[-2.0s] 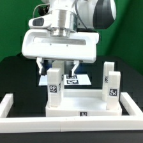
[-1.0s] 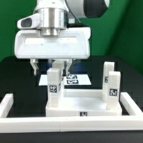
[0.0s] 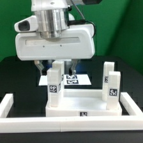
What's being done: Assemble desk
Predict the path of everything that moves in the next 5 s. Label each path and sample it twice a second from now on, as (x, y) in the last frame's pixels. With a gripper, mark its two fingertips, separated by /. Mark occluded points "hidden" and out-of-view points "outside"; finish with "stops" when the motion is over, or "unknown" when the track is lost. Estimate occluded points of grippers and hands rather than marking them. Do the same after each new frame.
white desk leg: (54, 88) (56, 88) (56, 88) (55, 89) (55, 90) (55, 90) (55, 90) (56, 90) (57, 91) (58, 92) (59, 92)
white desk top with attached legs: (84, 102) (84, 102) (85, 102) (85, 103) (85, 104) (85, 104) (85, 104) (86, 104) (88, 105) (89, 105) (89, 105)
gripper: (46, 75)/(69, 74) (51, 75)/(64, 75) (54, 74)/(61, 76) (54, 75)/(55, 78) (57, 75)/(55, 80) (51, 75)/(62, 80) (47, 80)/(70, 80) (52, 80)/(64, 81) (55, 79)/(60, 81) (60, 80)/(60, 84) (54, 80)/(69, 84)

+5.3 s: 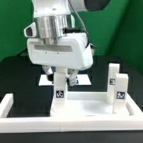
white desk leg: (60, 92) (60, 92) (60, 93) (63, 93) (64, 94) stops
white desk top with attached legs: (89, 105) (89, 105) (90, 105) (93, 105) (95, 106) (95, 106) (95, 106) (95, 106) (95, 106) (95, 106) (95, 105)
gripper: (52, 81)/(70, 84) (47, 84)/(71, 85) (54, 85)/(64, 85) (60, 83)/(65, 86) (65, 84)/(63, 88) (62, 83)/(71, 89) (58, 84)/(76, 87) (52, 85)/(76, 84) (58, 84)/(68, 85) (62, 83)/(65, 86) (65, 83)/(63, 87)

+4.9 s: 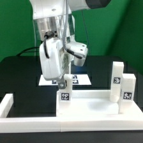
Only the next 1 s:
gripper: (65, 83)/(63, 87) (65, 82)/(62, 87) (69, 72)/(63, 79)

